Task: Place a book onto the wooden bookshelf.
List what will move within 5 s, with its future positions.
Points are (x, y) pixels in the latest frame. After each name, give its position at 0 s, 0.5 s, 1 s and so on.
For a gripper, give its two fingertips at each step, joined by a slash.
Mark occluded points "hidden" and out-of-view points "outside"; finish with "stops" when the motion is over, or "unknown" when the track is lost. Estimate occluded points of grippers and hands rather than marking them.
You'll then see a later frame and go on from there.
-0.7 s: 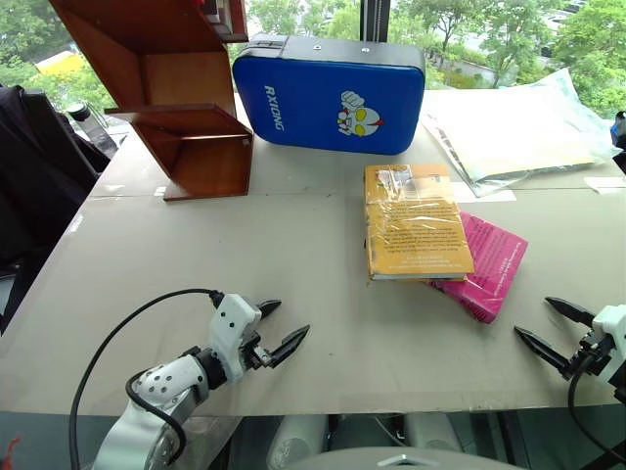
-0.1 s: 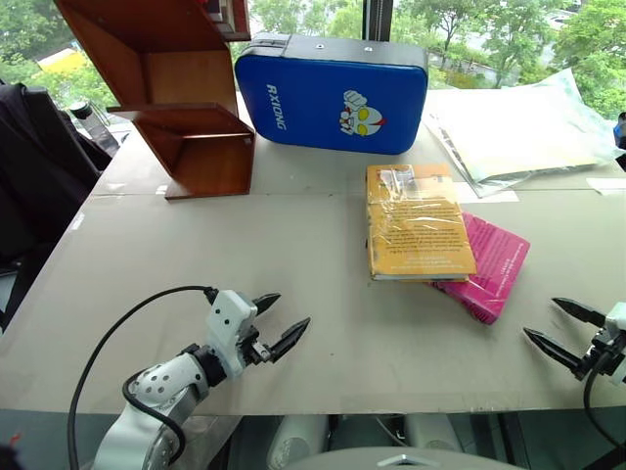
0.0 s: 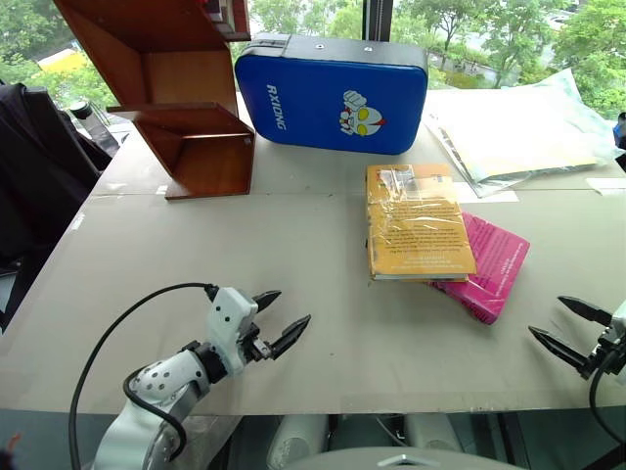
orange book: (417, 222) (417, 222) (417, 222) (424, 223) (424, 218) (411, 212) (412, 227) (416, 239) (414, 214) (351, 110) (227, 25)
pink book: (461, 258) (461, 258) (461, 258) (468, 259) (465, 256) (444, 246) stops
left gripper: (282, 291)/(311, 314) (323, 259)/(341, 267) (364, 228)/(371, 219) (386, 229)/(393, 215) (389, 225)/(395, 211) (374, 221)/(379, 208) (377, 234)/(382, 219) (378, 243)/(383, 229) (367, 221)/(371, 207) (308, 125)/(315, 105) (191, 43)/(196, 18)
right gripper: (528, 326)/(558, 297) (525, 316)/(552, 279) (521, 306)/(547, 261) (534, 295)/(560, 249) (539, 280)/(567, 235) (527, 269)/(553, 223) (525, 270)/(550, 225) (526, 274)/(550, 229) (528, 274)/(553, 229) (532, 235)/(548, 191) (505, 165)/(510, 128)

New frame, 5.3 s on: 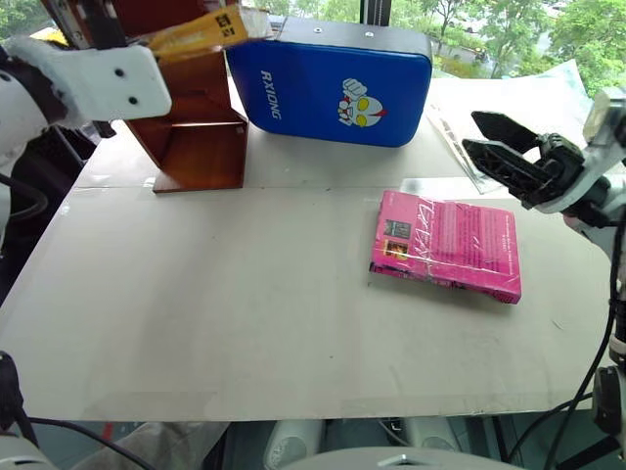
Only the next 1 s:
orange book: (168, 45) (166, 62) (176, 79)
left gripper: (127, 64)/(119, 41) (129, 78)/(123, 55) (131, 97)/(124, 60)
right gripper: (462, 140)/(471, 113) (445, 137)/(471, 105) (446, 140)/(472, 108)

